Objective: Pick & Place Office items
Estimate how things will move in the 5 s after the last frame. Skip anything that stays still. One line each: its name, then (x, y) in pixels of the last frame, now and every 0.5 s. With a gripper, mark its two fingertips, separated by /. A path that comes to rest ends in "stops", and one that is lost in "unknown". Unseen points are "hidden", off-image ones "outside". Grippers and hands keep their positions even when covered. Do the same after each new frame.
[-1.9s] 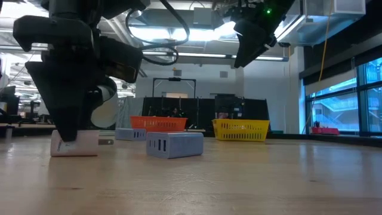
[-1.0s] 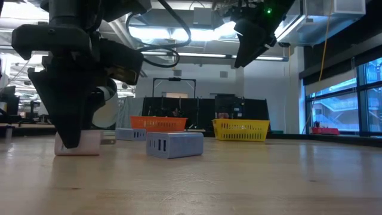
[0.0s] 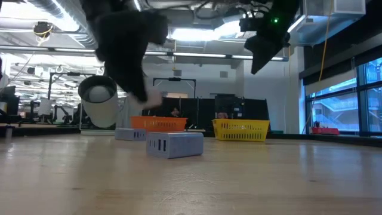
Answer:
white wall charger: (146, 100) (149, 55) (144, 52) (144, 74) (144, 95) (144, 112) (145, 112) hidden hidden hidden hidden
robot's left gripper: (141, 106)/(143, 103) (149, 42)/(156, 40) (145, 59)/(152, 58) (143, 84)/(148, 82) (141, 108)/(147, 107) (142, 116)/(147, 114) (143, 115)/(149, 113) (143, 116)/(150, 112) (154, 106)/(161, 100) (153, 77)/(157, 66) (156, 88)/(163, 69)

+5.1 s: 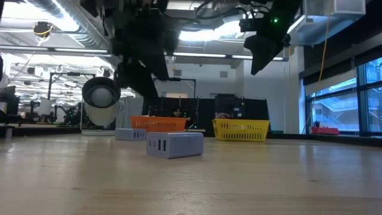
lavender multiport USB charger: (175, 145) (178, 145) (181, 145) (182, 145) (188, 147) (199, 148) (200, 148) (216, 128) (209, 96) (195, 62) (181, 28)
robot's left gripper: (156, 100)/(164, 81) (156, 134)/(165, 127) (173, 127)/(185, 117) (174, 133)/(190, 124) (181, 140)/(205, 125) (181, 164)/(207, 154) (181, 169)/(201, 164) (196, 147)/(212, 138) (222, 95)/(235, 88) (214, 55)/(226, 52) (188, 30)/(195, 23)
robot's right gripper: (253, 74)/(259, 70) (253, 75)/(259, 70) (253, 73)/(258, 68) (252, 70)/(257, 65) (252, 67)/(257, 62) (251, 67)/(256, 62) (251, 67)/(256, 62) (249, 66)/(255, 61) (250, 62)/(259, 56) (253, 60)/(263, 54) (245, 51)/(255, 50)

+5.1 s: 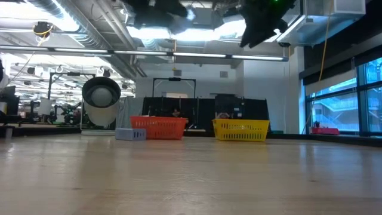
lavender multiport USB charger: (178, 21) (163, 47) (158, 80) (156, 101) (153, 107) (162, 112) (164, 115) (161, 121) stops
robot's left gripper: (181, 25)/(188, 17) (159, 49)/(165, 45) (157, 80)/(164, 78) (156, 100)/(162, 99) (150, 107)/(156, 105) (159, 113)/(165, 111) (160, 115)/(166, 113) (163, 107)/(171, 105) (145, 94)/(146, 93) (137, 82)/(129, 83) (138, 91)/(128, 91)
robot's right gripper: (242, 48)/(251, 48) (233, 41)/(240, 44) (231, 40)/(239, 44) (223, 55)/(230, 58) (219, 58)/(227, 60) (216, 55)/(224, 58) stops

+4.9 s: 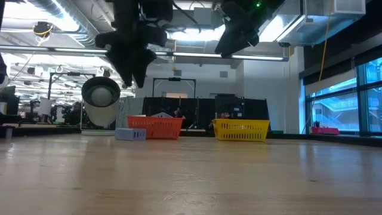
lavender multiport USB charger: (131, 134) (131, 134) (131, 134) (131, 134) (131, 134) (126, 134) (114, 131) (142, 99) (156, 85) (149, 103) (148, 109)
robot's left gripper: (140, 87)/(130, 86) (138, 107)/(125, 107) (138, 118)/(124, 119) (140, 124)/(127, 127) (138, 127)/(126, 127) (130, 141)/(116, 142) (122, 134)/(110, 134) (160, 102)/(152, 101) (163, 82)/(161, 83) (155, 103)/(154, 102) (153, 110)/(153, 110)

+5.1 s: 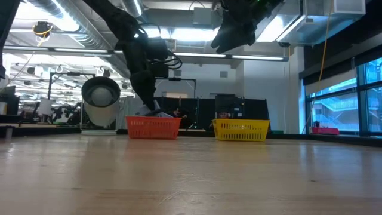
lavender multiport USB charger: (148, 109) (148, 110) (145, 111) (142, 112) stops
robot's left gripper: (153, 111)/(153, 110) (153, 111)/(153, 110) (151, 112)/(152, 110) (151, 112)/(152, 111) (163, 98)/(165, 99) (174, 35)/(178, 30) outside outside (107, 0)/outside (107, 21)/(95, 6) (99, 22)/(87, 6)
robot's right gripper: (212, 47)/(218, 53) (212, 47)/(218, 53) (212, 47)/(218, 53) (212, 47)/(217, 53) (210, 45)/(216, 51) (207, 11)/(214, 19) outside outside outside outside/(294, 6) (311, 6)/(296, 24)

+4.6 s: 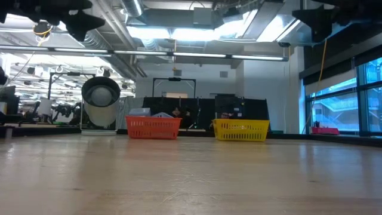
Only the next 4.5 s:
robot's left gripper: (105, 23)/(93, 8) (98, 23)/(85, 6) (97, 28)/(84, 11) (95, 27)/(81, 11) (94, 49)/(84, 33) (100, 59)/(89, 44) (101, 57)/(89, 44) (99, 64)/(89, 50) stops
robot's right gripper: outside/(293, 12) (312, 14)/(297, 30) (322, 20)/(305, 35) (325, 36)/(305, 50) (326, 36)/(306, 50) (327, 35)/(307, 50) (330, 32)/(308, 49) (329, 33)/(308, 49) (327, 35)/(306, 50) (327, 36)/(306, 50)

